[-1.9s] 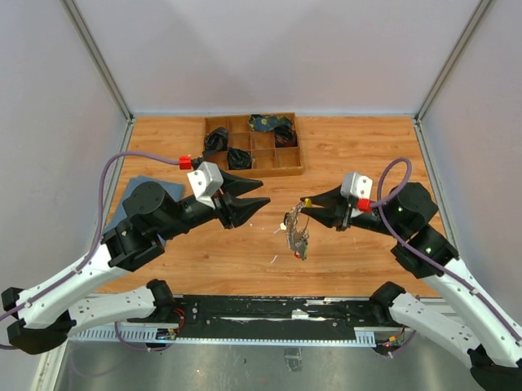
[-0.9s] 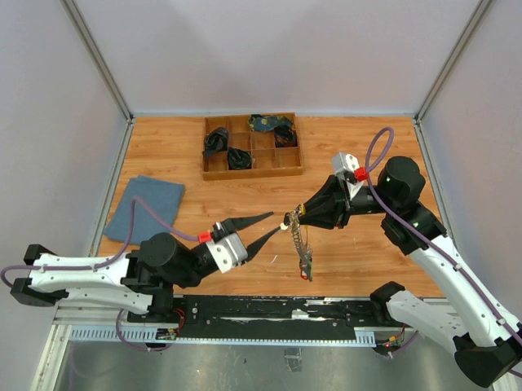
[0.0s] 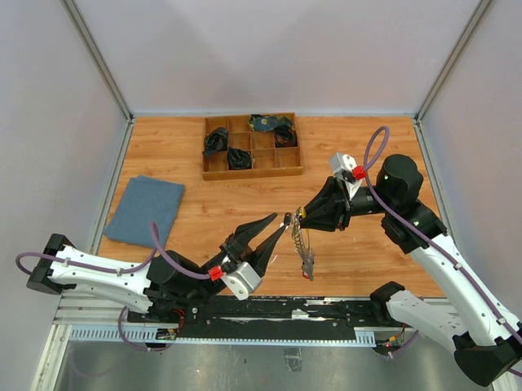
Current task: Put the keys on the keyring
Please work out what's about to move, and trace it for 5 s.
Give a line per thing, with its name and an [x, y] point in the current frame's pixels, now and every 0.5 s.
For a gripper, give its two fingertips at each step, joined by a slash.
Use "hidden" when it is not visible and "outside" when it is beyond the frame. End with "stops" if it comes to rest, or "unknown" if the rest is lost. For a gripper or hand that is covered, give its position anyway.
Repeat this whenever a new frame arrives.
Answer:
robot's left gripper: [278, 215]/[286, 226] [283, 218]/[292, 229] [283, 217]/[292, 227] [285, 217]/[294, 228] [284, 216]/[293, 227] [285, 218]/[293, 228] [285, 219]/[293, 229] [285, 220]/[293, 230] stops

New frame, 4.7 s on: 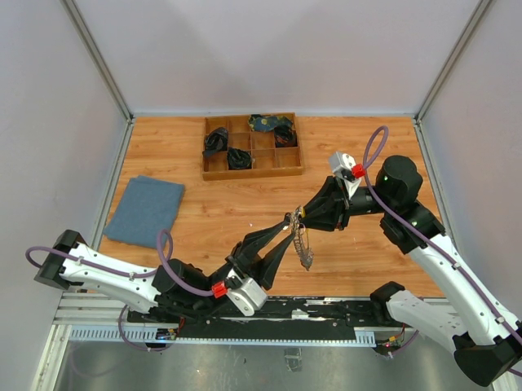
large keyring with clips and yellow tag: [301, 239] [302, 239] [301, 238] [301, 238] [300, 238] [300, 238] [298, 235] [279, 219] [281, 217] [284, 221] [283, 223]
robot's left gripper: [288, 224]/[296, 234] [289, 224]/[297, 234] [289, 222]/[296, 230] [288, 221]/[293, 227] [289, 222]/[294, 227] [291, 222]/[292, 223] [289, 215]/[289, 215] [275, 191]/[275, 191] [278, 191]/[278, 191] [281, 201]/[281, 201] [282, 205]/[282, 205]
robot's right gripper: [295, 223]/[294, 218] [295, 223]/[294, 218] [295, 222]/[294, 217] [294, 223]/[293, 217] [294, 223]/[293, 218] [294, 224]/[293, 218] [294, 220]/[294, 215] [303, 218]/[304, 206] [313, 204]/[318, 189] [300, 198]/[301, 188] [288, 212]/[288, 204]

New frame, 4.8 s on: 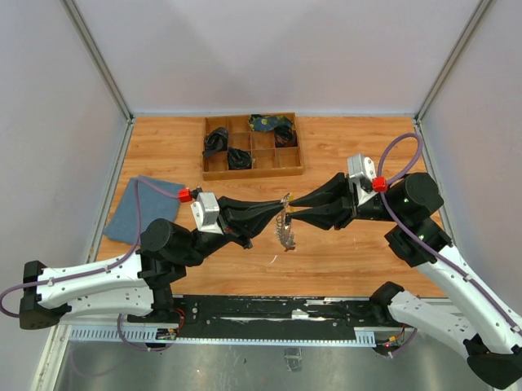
large keyring with clips and yellow tag: [285, 224] [280, 221] [280, 222] [280, 225] [278, 224] [286, 222] [293, 229] [296, 227] [293, 229] stops
robot's left gripper: [282, 204]/[282, 204] [282, 205]/[282, 205] [281, 205]/[281, 205] [280, 205]/[280, 205] [280, 204]/[280, 204] [277, 203]/[281, 213] [282, 204]/[289, 219] [287, 208]/[294, 222] [292, 210]/[295, 217] [294, 212]/[294, 212] [293, 216]/[293, 216]
robot's right gripper: [290, 212]/[289, 203] [284, 212]/[284, 206] [282, 213]/[282, 208] [283, 210]/[283, 203] [282, 207]/[282, 206] [288, 204]/[288, 203] [295, 214]/[295, 213] [298, 210]/[298, 209] [296, 211]/[296, 210] [295, 213]/[295, 212] [314, 209]/[318, 196]

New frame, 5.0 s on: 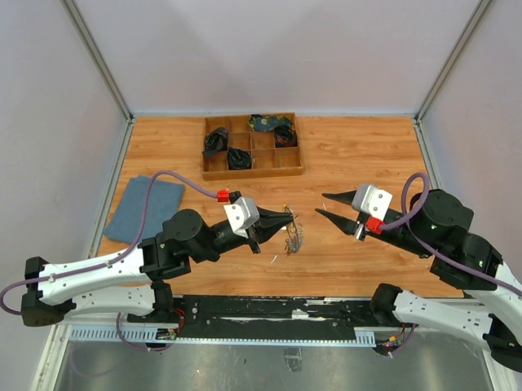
large keyring with clips and yellow tag: [293, 231] [266, 226] [258, 229] [257, 229] [256, 229] [257, 229] [255, 229] [256, 228] [258, 227] [271, 227] [286, 232]
key with black tag: [285, 223] [285, 223] [285, 223] [285, 223] [285, 223] [285, 223] [284, 223] [284, 223] [294, 202] [313, 192] [328, 189]
robot's left gripper: [293, 216]/[293, 216] [266, 210]/[266, 210] [253, 211]/[253, 211] [253, 212]/[253, 212] [253, 212]/[253, 212] [252, 212]/[252, 212] [252, 212]/[252, 212] [253, 211]/[253, 211] [255, 211]/[255, 211] [267, 210]/[267, 210] [285, 218]/[285, 218]
robot's right gripper: [315, 207]/[320, 194] [317, 187]/[328, 180] [292, 225]/[303, 220] [286, 226]/[296, 225] [287, 225]/[293, 225] [286, 226]/[291, 226] [286, 226]/[289, 226] [289, 225]/[289, 225] [299, 200]/[300, 199] [317, 187]/[317, 186] [330, 185]/[331, 184]

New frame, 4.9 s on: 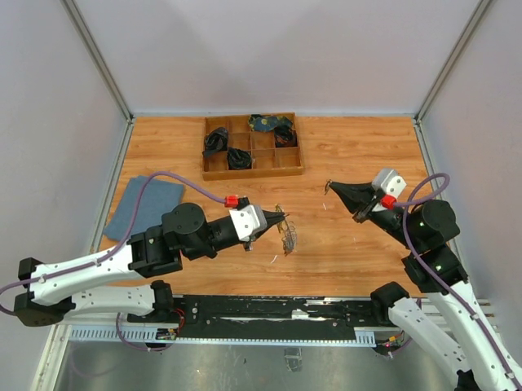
large keyring with clips and yellow tag: [286, 231] [283, 241] [275, 249] [276, 251] [280, 247] [280, 239] [288, 243] [278, 246] [278, 245] [283, 244] [278, 244]
key with black tag: [328, 187] [326, 207] [316, 223] [300, 233] [296, 231] [293, 228] [289, 227] [290, 232] stops
robot's left gripper: [285, 217]/[285, 217] [284, 231]/[284, 231] [277, 244]/[277, 244] [277, 246]/[277, 246] [278, 242]/[278, 242] [271, 224]/[271, 224] [283, 230]/[283, 230] stops
robot's right gripper: [330, 183]/[330, 182] [332, 202]/[332, 201] [320, 219]/[320, 218] [302, 232]/[302, 231] [297, 229]/[297, 228] [295, 225]/[295, 224] [290, 226]/[290, 225] [293, 230]/[292, 230] [292, 230]/[292, 229] [292, 228]/[292, 227] [290, 232]/[290, 232]

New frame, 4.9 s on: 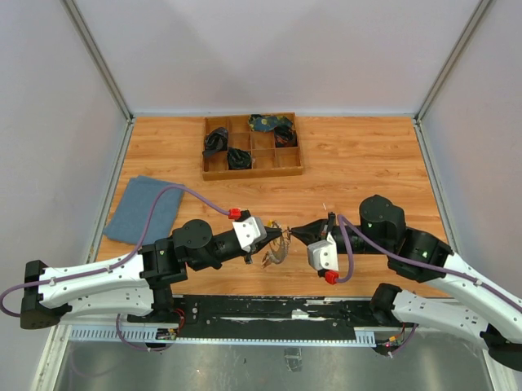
large keyring with clips and yellow tag: [278, 244] [278, 244] [280, 242] [277, 239] [265, 245] [263, 251] [267, 254] [271, 257] [278, 256] [285, 252] [290, 258]
key with black tag: [288, 233] [287, 233] [285, 233] [278, 227] [268, 229] [267, 237] [268, 242] [270, 247] [280, 250] [289, 248] [292, 252]
robot's left gripper: [282, 231]/[282, 231] [282, 231]/[282, 231] [281, 230]/[281, 230] [277, 224]/[277, 224] [263, 230]/[263, 230] [265, 238]/[265, 238] [270, 242]/[270, 242] [270, 243]/[270, 243] [268, 236]/[270, 247] [274, 229]/[277, 241] [281, 237]/[283, 248]
robot's right gripper: [291, 232]/[291, 231] [289, 235]/[289, 234] [289, 236]/[288, 234] [296, 237]/[295, 226] [290, 222]/[293, 208] [281, 240]/[281, 226] [273, 243]/[273, 232] [273, 245]/[272, 240] [278, 244]/[278, 243] [289, 239]/[289, 238] [291, 243]/[291, 242]

